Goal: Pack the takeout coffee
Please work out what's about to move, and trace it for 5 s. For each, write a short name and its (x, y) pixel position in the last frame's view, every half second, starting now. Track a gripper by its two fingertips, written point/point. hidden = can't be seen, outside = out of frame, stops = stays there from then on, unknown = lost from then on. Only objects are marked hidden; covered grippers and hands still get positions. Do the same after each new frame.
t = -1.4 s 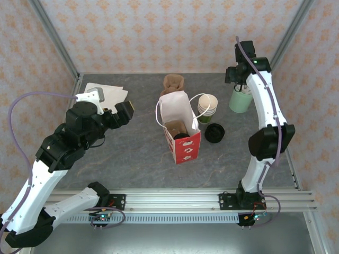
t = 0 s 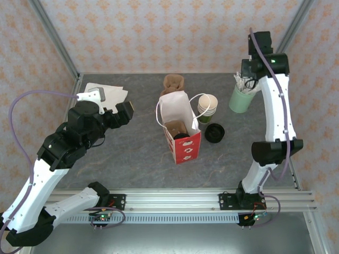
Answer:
white wrapped straw: (243, 81) (220, 91) (196, 101) (178, 111) (174, 121) (176, 127) (179, 130) (181, 132) stops
robot's left gripper: (107, 109)/(128, 104) (104, 110)/(127, 105) (103, 111)/(126, 107) (104, 112)/(127, 108) (106, 114)/(129, 110) (107, 114)/(130, 110) (101, 111)/(120, 105) (105, 105)/(123, 104) (110, 106)/(125, 111) (111, 105)/(122, 109) (115, 108)/(119, 109)
robot's right gripper: (254, 70)/(254, 70) (253, 75)/(253, 75) (219, 92)/(219, 92) (186, 98)/(187, 98) (177, 107)/(178, 107) (174, 97)/(183, 95) (205, 84)/(220, 84) (213, 100)/(236, 101) (219, 101)/(243, 101) stops

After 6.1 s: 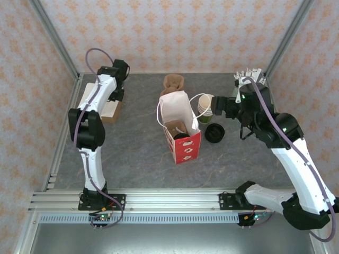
white paper napkin: (101, 98) (111, 58) (145, 67) (176, 80) (194, 99) (180, 101) (171, 114) (172, 119) (172, 121) (174, 121) (179, 120)
robot's left gripper: (109, 99)/(109, 99) (94, 62)/(94, 62) (129, 58)/(129, 58) (164, 67)/(164, 68) (181, 89)/(181, 89) (166, 96)/(166, 96) (166, 103)/(166, 103) (178, 110)/(178, 110) (177, 116)/(178, 116) (179, 117)/(182, 118) (183, 107)/(191, 109)
robot's right gripper: (217, 100)/(241, 100) (229, 98)/(252, 104) (231, 100)/(254, 106) (231, 100)/(254, 107) (231, 100)/(254, 107) (231, 100)/(253, 108) (231, 102)/(253, 109) stops

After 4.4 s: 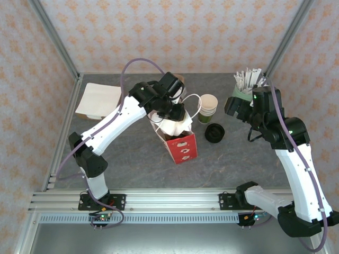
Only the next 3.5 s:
white paper napkin: (173, 121) (178, 120) stops
robot's left gripper: (179, 116)/(182, 117) (183, 109)/(190, 110) (177, 100)/(191, 103) (103, 85)/(126, 83) (84, 117)/(106, 110) (82, 126)/(103, 120) (89, 123)/(108, 118) (100, 120)/(119, 118)
robot's right gripper: (231, 103)/(254, 110) (231, 104)/(254, 111) (229, 104)/(251, 111) (244, 98)/(267, 106) (251, 117)/(273, 125) (244, 123)/(262, 132) (236, 119)/(253, 126) (232, 114)/(250, 120)

